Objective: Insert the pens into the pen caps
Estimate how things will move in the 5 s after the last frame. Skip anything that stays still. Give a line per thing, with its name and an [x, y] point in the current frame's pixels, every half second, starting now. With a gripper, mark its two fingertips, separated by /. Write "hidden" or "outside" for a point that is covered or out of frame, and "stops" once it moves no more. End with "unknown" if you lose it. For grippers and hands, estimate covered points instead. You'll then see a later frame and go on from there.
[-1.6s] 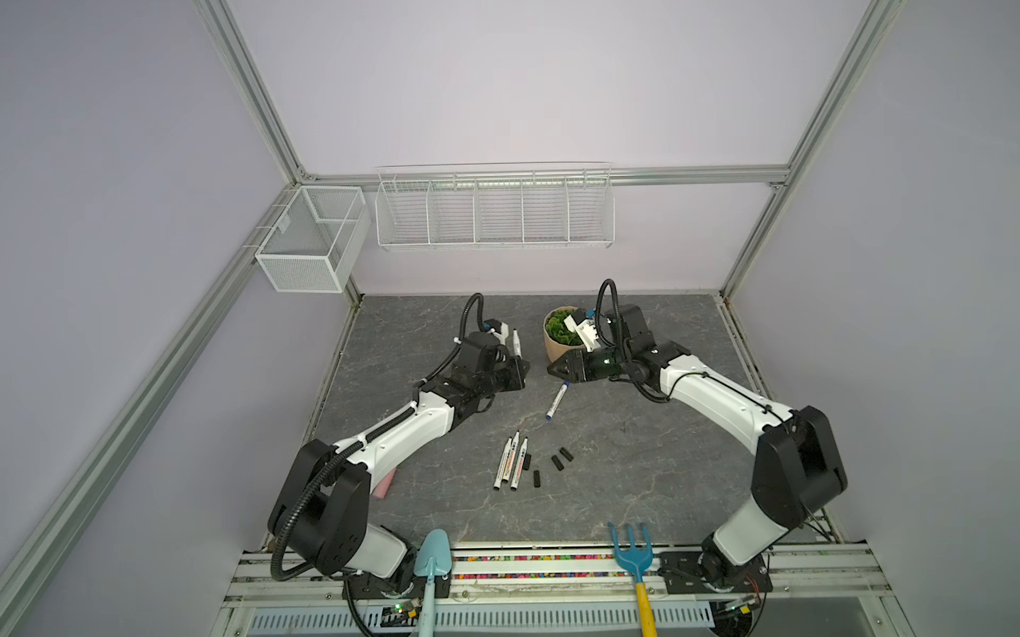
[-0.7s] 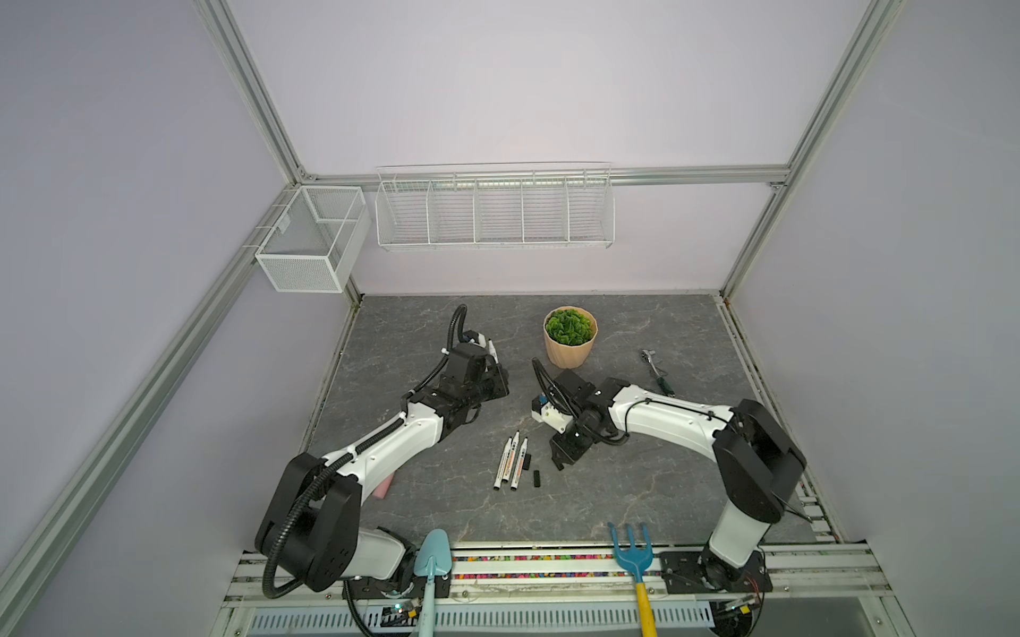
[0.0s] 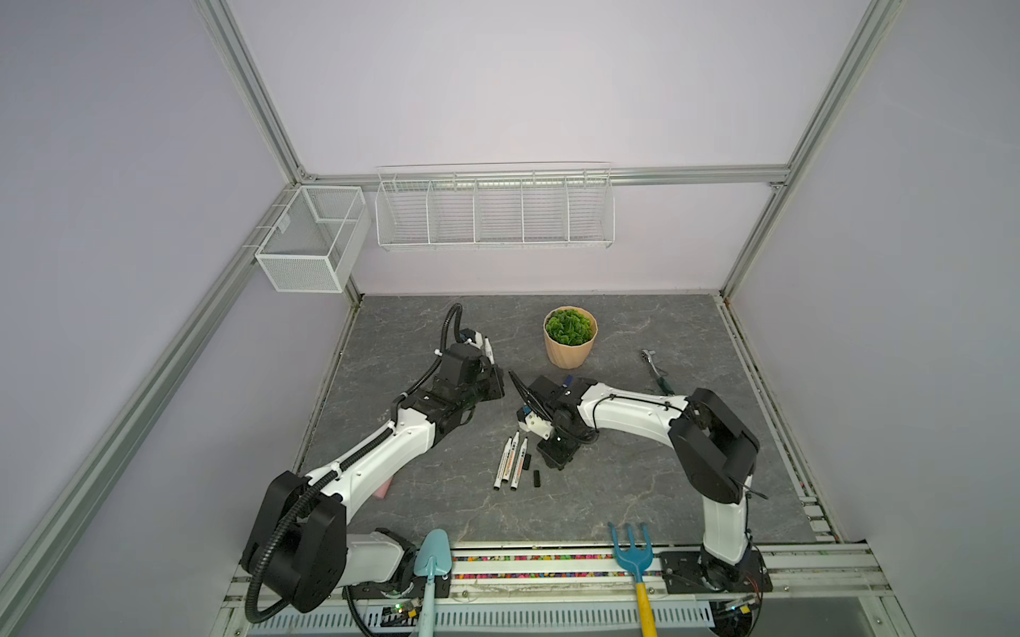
white marker pen: [492, 365] [496, 368] [513, 377] [536, 389] [539, 389] stops
black pen cap: [556, 462] [550, 430] [548, 382] [546, 338] [541, 342] [542, 349] stops
black pen cap: hidden hidden [561, 459] [556, 464] [551, 469] stops
left gripper: [494, 369]/[502, 373] [498, 372]/[506, 376] [516, 381]/[522, 386] [541, 392]/[545, 398] stops
right gripper: [551, 463]/[559, 465] [546, 428]/[553, 431] [545, 376]/[550, 381] [544, 331]/[545, 335] [538, 334]/[539, 339] [539, 341]/[541, 346] [541, 340]/[542, 345] [542, 340]/[544, 344] stops

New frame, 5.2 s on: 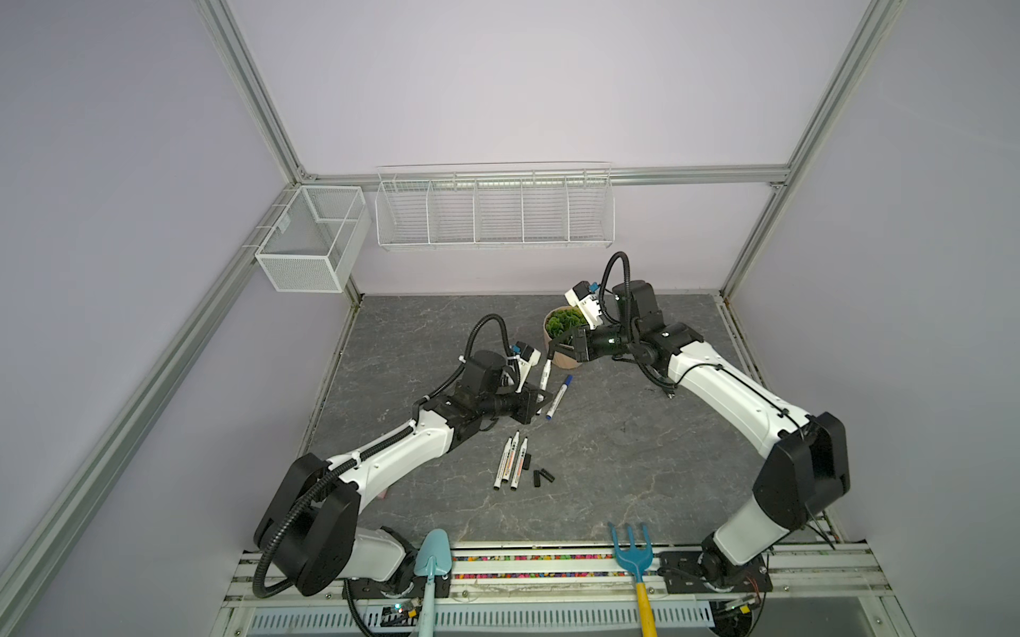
right gripper: [550, 342]/[551, 347] [550, 342]/[551, 347] [552, 342]/[553, 346] [552, 353]/[554, 358] [543, 352]/[546, 357] [539, 356]/[542, 362] [536, 356]/[539, 364] [536, 339]/[540, 349] stops

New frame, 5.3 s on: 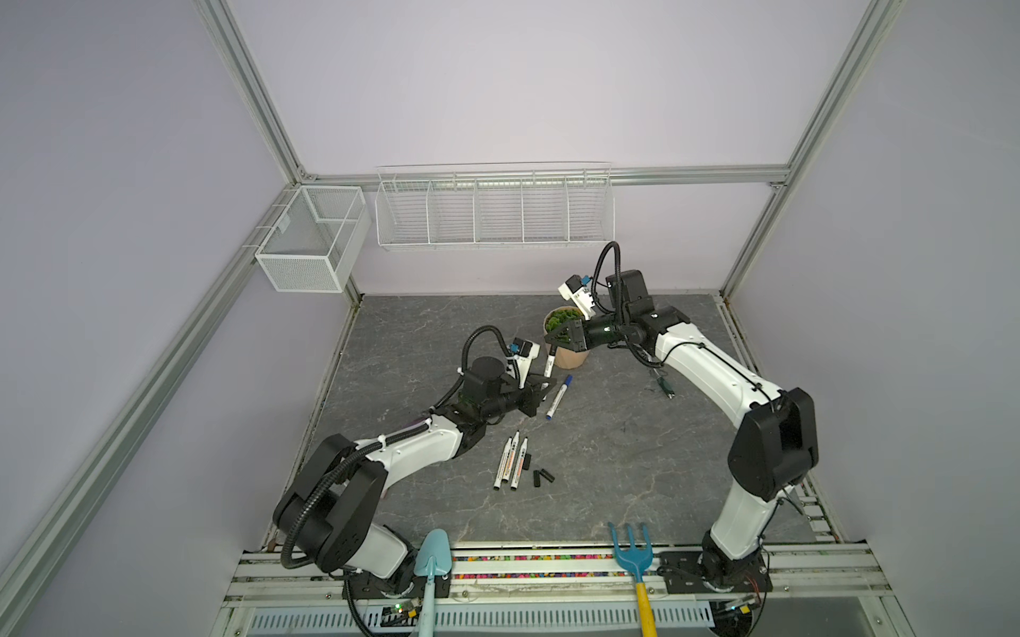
white marker pen: [545, 377] [547, 375] [547, 374] [544, 374] [543, 376] [548, 382] [554, 389] [551, 394] [542, 397] [534, 400] [544, 400]
black pen cap: [553, 347] [554, 346] [552, 347] [548, 349] [547, 352] [554, 358] [561, 364] [559, 368] [550, 372] [542, 376] [553, 377]
left gripper: [548, 381]/[553, 385] [551, 378]/[555, 383] [550, 377]/[555, 382] [547, 376]/[553, 381] [546, 377]/[552, 382] [552, 383]/[557, 389] [557, 389]/[562, 395] [552, 395]/[558, 401] [541, 401]/[548, 405] [529, 406]/[537, 409] [540, 403]/[547, 408]
right gripper: [545, 334]/[548, 341] [547, 334]/[551, 341] [547, 336]/[551, 343] [545, 340]/[549, 347] [545, 343]/[549, 351] [551, 348]/[556, 356] [557, 352]/[562, 361] [568, 349]/[572, 358] [582, 342]/[586, 350] [596, 334]/[599, 342] [588, 350]/[590, 358]

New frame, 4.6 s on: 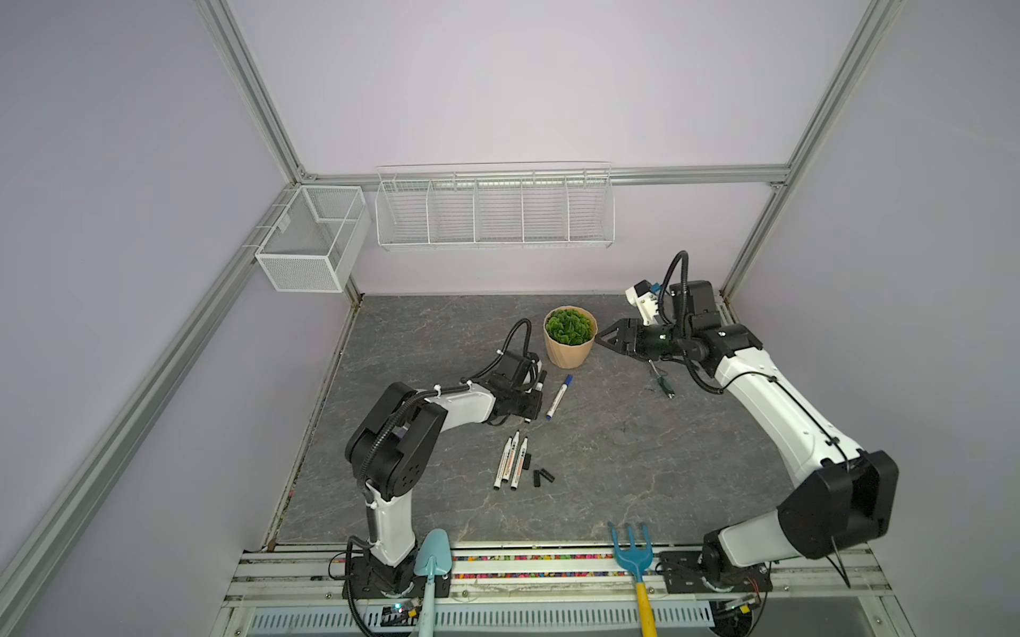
white marker pen: [534, 400] [546, 400] [556, 400] [555, 402] [558, 416] stops
white marker pen: [504, 463] [504, 463] [504, 463] [504, 463] [504, 463] [504, 463] [504, 463] [504, 463] [499, 461] [517, 430] [541, 393]
black pen cap: [542, 376] [555, 378] [565, 380] [563, 383] [563, 395] stops
left gripper: [529, 406]/[537, 409] [542, 403]/[548, 408] [553, 400]/[558, 406] [554, 400]/[559, 406] [558, 401]/[562, 408] [548, 402]/[549, 414] [518, 437]/[524, 445] [499, 461]/[509, 466] [494, 461]/[502, 464] [516, 428]/[522, 433] [544, 390]/[549, 396]
right gripper: [596, 334]/[599, 342] [587, 352]/[589, 360] [574, 372]/[576, 380] [561, 383]/[566, 391] [558, 384]/[566, 392] [564, 379]/[569, 388] [571, 384]/[574, 394] [574, 389]/[577, 398] [575, 389]/[578, 398] [563, 380]/[566, 388] [548, 369]/[551, 376]

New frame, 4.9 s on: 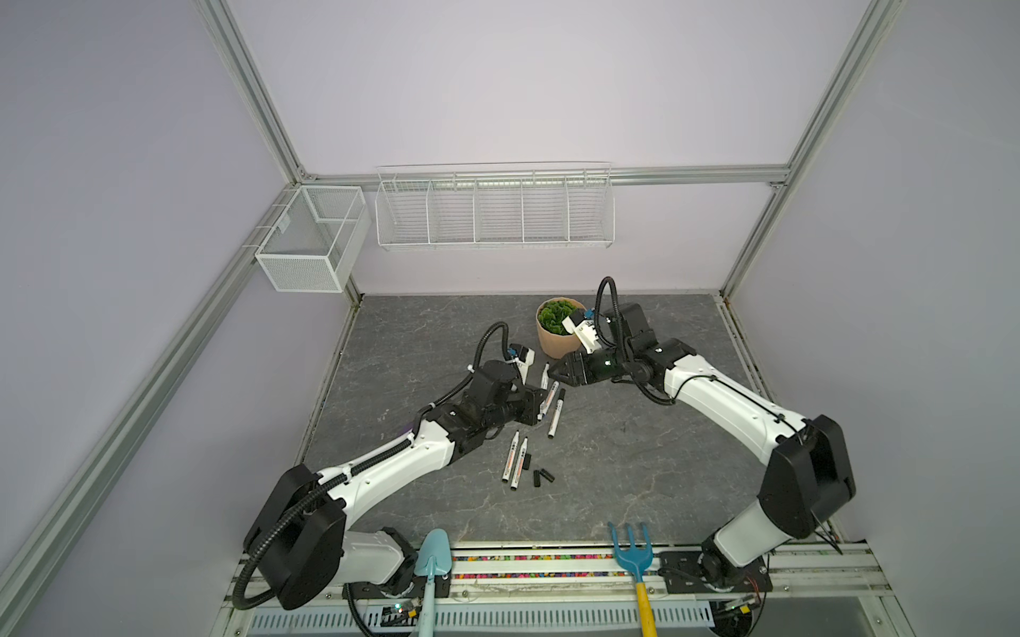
white marker pen: [540, 393] [545, 392] [549, 390] [536, 387] [498, 383] [476, 383] [470, 384] [465, 387] stops
left gripper: [543, 390]/[548, 397] [548, 390]/[553, 396] [553, 390]/[558, 395] [540, 389]/[546, 394] [500, 387]/[508, 390] [478, 388]/[487, 391] [472, 389]/[482, 392] [468, 391]/[478, 395] stops
right gripper: [548, 369]/[551, 376] [548, 368]/[551, 374] [548, 366]/[551, 372] [545, 387]/[550, 393] [537, 442]/[547, 449] [532, 476]/[543, 483] [531, 484]/[541, 489] [528, 483]/[536, 487] [527, 476]/[535, 479] stops

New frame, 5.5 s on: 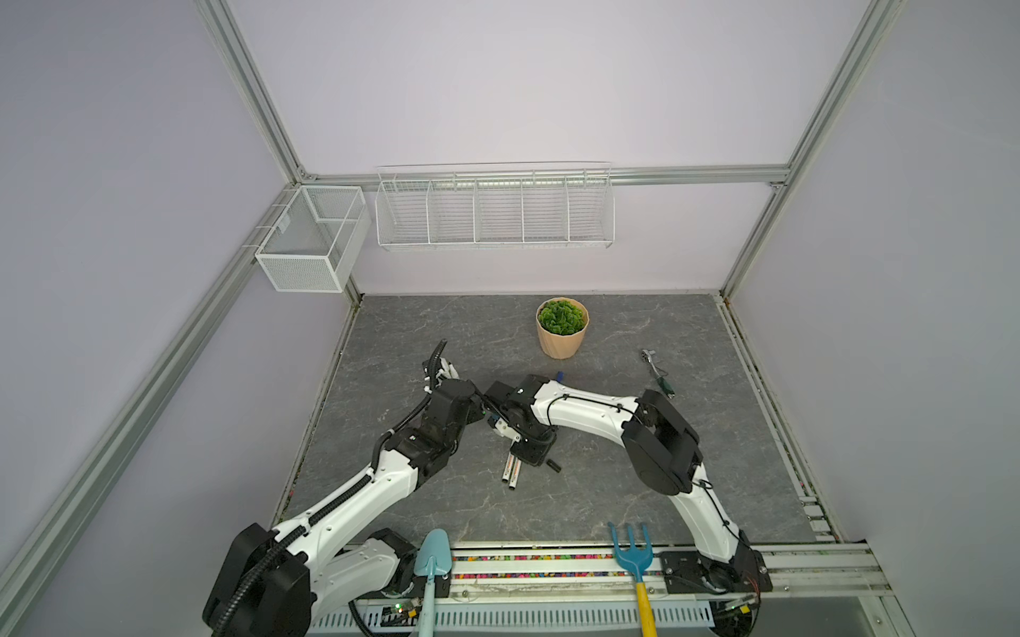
white marker pen: [462, 392] [466, 392] [490, 395] [521, 396] [531, 395] [531, 395] [531, 393] [535, 395] [534, 398] stops
black pen cap: [532, 462] [531, 458] [542, 400] [541, 353] [534, 351] [532, 356] [532, 362] [537, 365] [540, 368] stops
left gripper: [465, 397]/[475, 400] [469, 397]/[478, 400] [492, 395]/[501, 399] [524, 394]/[530, 399] [535, 395]/[540, 400] [535, 395]/[540, 399] [536, 393]/[540, 398] [540, 393]/[545, 400] [538, 396]/[543, 402] stops
right gripper: [528, 462]/[535, 465] [526, 458]/[534, 462] [538, 396]/[543, 400] [538, 346]/[540, 350] [531, 342]/[533, 347] [529, 347]/[531, 351] [529, 352]/[531, 357] [534, 355]/[537, 360] [537, 360]/[541, 364] [541, 364]/[545, 369] [543, 368]/[548, 373]

